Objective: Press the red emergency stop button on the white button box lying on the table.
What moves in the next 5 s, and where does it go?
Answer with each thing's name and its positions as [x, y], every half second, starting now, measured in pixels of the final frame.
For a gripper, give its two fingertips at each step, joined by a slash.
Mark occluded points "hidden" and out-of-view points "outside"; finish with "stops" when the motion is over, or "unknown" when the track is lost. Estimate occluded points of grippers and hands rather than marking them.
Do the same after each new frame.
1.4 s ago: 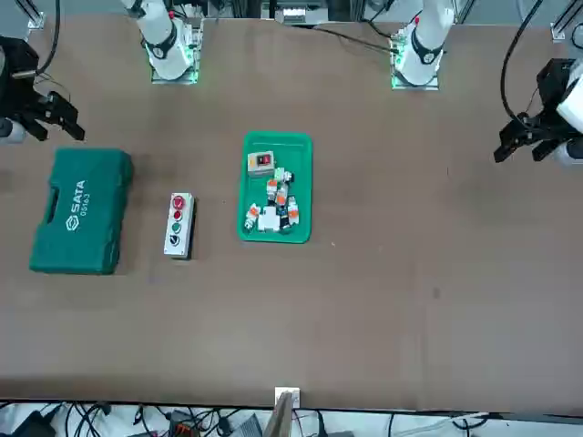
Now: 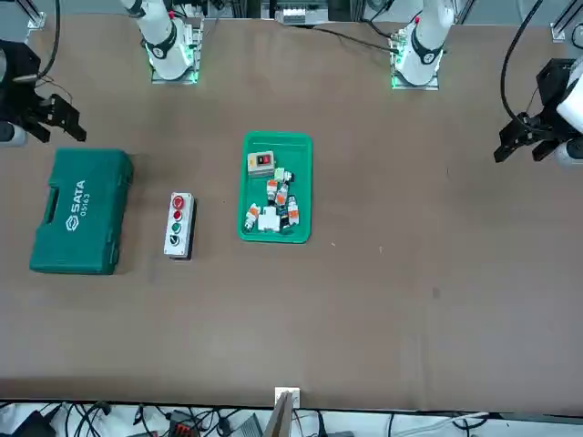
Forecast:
left gripper: [46, 142]/[85, 140] [49, 143]/[86, 142] [53, 145]/[88, 144] [67, 143]/[87, 143] [93, 149]/[103, 148] [130, 164]/[135, 163] [158, 187]/[161, 186] [169, 198]/[172, 198] [172, 201]/[176, 200] [175, 203]/[178, 202] [177, 204]/[180, 203]

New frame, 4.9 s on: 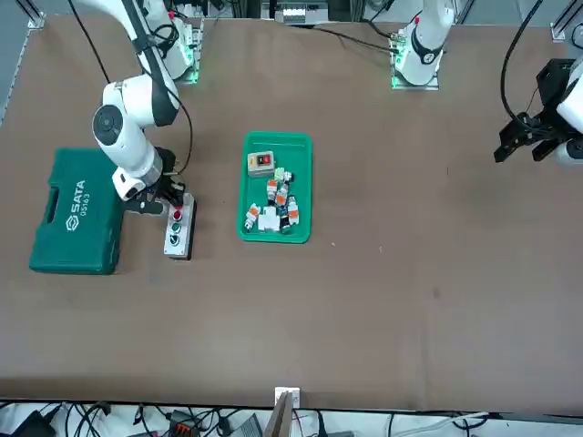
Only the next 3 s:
left gripper: [177, 204]/[180, 203] [177, 205]/[181, 204] [177, 206]/[181, 205] [170, 201]/[174, 199] [142, 183]/[146, 182] [115, 166]/[119, 164] [101, 157]/[105, 155]

